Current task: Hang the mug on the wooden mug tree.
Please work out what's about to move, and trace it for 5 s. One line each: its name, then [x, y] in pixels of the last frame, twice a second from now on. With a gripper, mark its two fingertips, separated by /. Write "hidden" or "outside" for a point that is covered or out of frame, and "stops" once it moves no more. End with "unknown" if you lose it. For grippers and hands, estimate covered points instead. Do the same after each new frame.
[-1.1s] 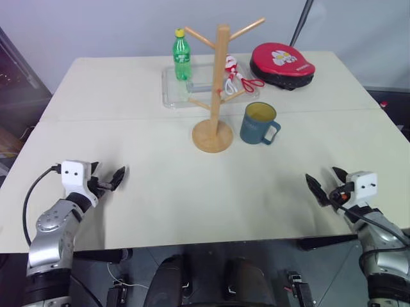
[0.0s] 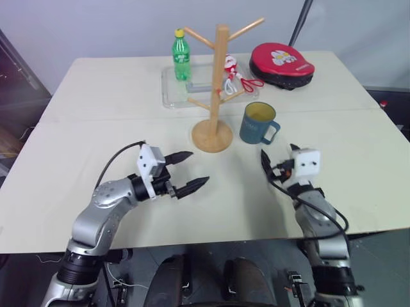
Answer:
blue mug with yellow interior: [259, 123] [259, 123] [259, 123] [258, 124] [255, 129] [238, 124] [215, 117] [208, 113] [205, 113] [208, 113] [215, 115]
left gripper: [193, 153]/[209, 177] [201, 152]/[216, 178] [201, 152]/[217, 178] [201, 151]/[217, 178] [201, 149]/[218, 176] [180, 139]/[198, 165] [157, 131]/[175, 154] [159, 123]/[177, 149] [164, 117]/[182, 145] [153, 122]/[173, 143] [137, 129]/[160, 141]
right gripper: [261, 149]/[290, 144] [263, 140]/[287, 136] [265, 136]/[284, 134] [267, 133]/[279, 131] [267, 131]/[275, 130] [252, 119]/[258, 115] [227, 104]/[234, 98] [218, 100]/[225, 92] [213, 103]/[220, 93] [228, 111]/[240, 98] [256, 122]/[272, 111]

